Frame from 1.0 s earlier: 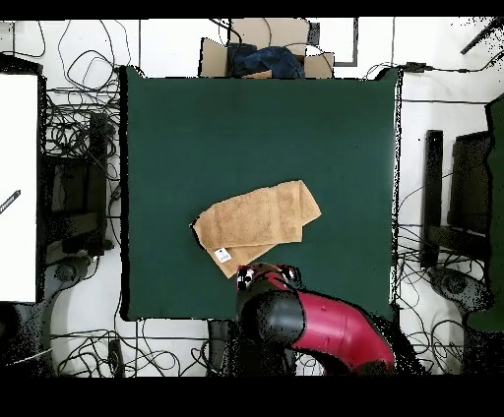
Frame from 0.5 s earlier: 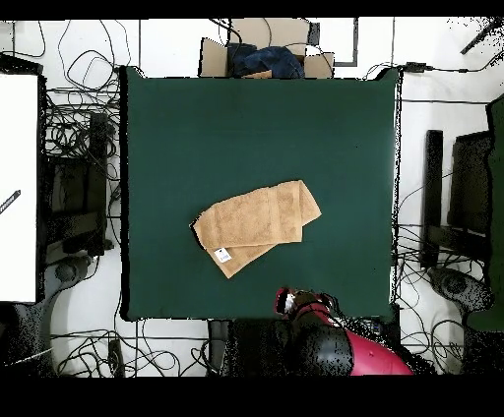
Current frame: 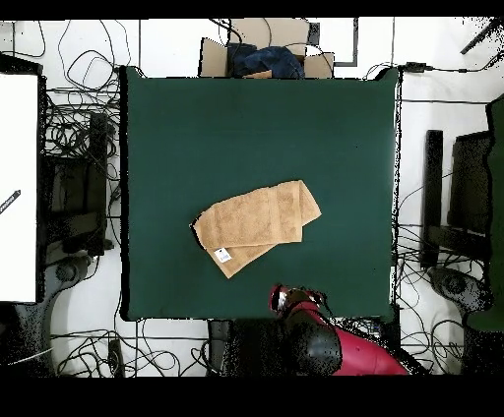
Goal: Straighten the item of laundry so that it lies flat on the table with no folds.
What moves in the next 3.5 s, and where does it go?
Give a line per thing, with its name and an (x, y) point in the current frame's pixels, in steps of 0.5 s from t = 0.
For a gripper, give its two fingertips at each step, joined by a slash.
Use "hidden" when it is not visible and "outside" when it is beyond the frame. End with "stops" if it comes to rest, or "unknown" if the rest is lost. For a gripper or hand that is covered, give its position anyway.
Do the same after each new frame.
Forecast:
gripper: (283, 284)/(299, 285) (266, 291)/(281, 292) (260, 295)/(275, 296) (260, 296)/(275, 296) (259, 295)/(273, 295) (264, 290)/(279, 290) (275, 286)/(289, 286) (284, 280)/(299, 280)

